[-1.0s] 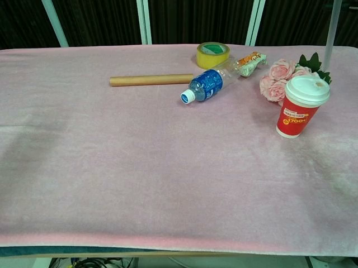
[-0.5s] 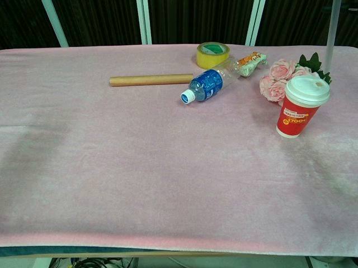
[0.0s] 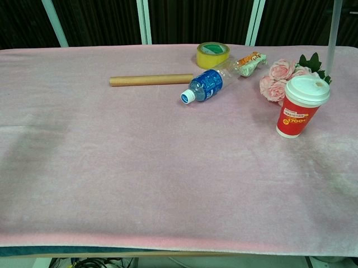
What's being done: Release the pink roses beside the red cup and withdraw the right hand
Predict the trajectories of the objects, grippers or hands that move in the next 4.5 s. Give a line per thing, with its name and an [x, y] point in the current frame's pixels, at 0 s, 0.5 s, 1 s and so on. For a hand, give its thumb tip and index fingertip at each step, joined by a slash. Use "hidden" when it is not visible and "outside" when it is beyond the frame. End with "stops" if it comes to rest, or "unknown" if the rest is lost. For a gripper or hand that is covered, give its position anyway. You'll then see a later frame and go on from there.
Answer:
translucent plastic straw: [335, 22] [332, 27] [330, 29] [329, 30] [327, 33] [326, 38] [326, 46] [322, 62] [315, 92] [315, 92]
right black robot hand: outside outside outside outside [331, 2]/[335, 0] [330, 6]/[335, 3] [331, 15]/[335, 11] [331, 24]/[336, 16] [338, 19]/[341, 6] outside

